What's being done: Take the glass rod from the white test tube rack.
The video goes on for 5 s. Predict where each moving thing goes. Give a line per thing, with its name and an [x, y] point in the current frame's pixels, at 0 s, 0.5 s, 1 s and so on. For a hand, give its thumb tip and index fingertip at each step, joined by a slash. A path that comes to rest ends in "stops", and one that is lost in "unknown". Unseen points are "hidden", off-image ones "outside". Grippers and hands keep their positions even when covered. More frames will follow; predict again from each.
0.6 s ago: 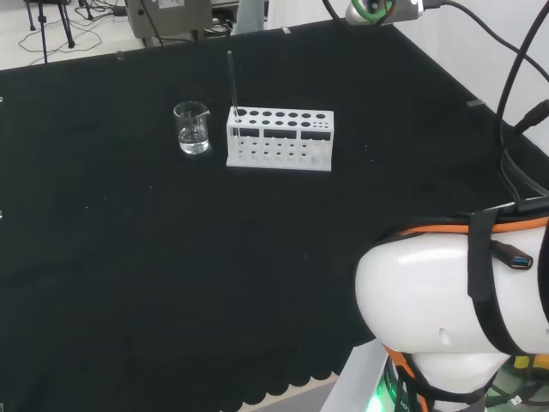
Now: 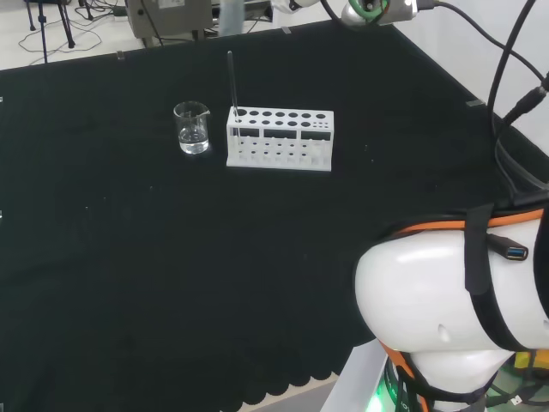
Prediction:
white robot hand: outside outside outside outside outside [238, 17]/[228, 15] [226, 33]/[217, 31] [221, 49]/[214, 47] [225, 62]/[217, 60] [228, 71]/[221, 70] [230, 78]/[222, 77]

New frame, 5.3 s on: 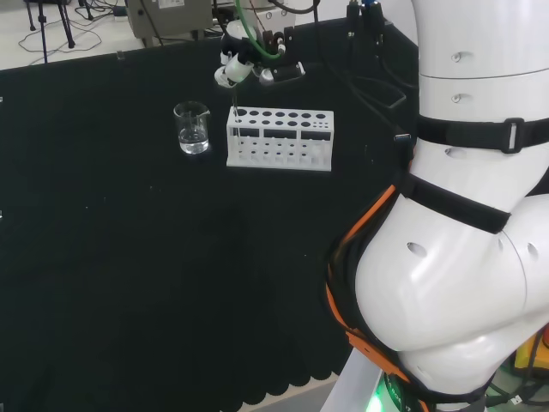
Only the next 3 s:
glass rod: [235, 101] [235, 101] [235, 101] [235, 98] [235, 95] [234, 86] [233, 74]
white robot hand: [231, 82]/[223, 82] [231, 78]/[223, 76] [231, 73]/[224, 71] [232, 67]/[225, 66] [232, 62]/[225, 61] [233, 51]/[226, 50] [233, 39]/[226, 38]

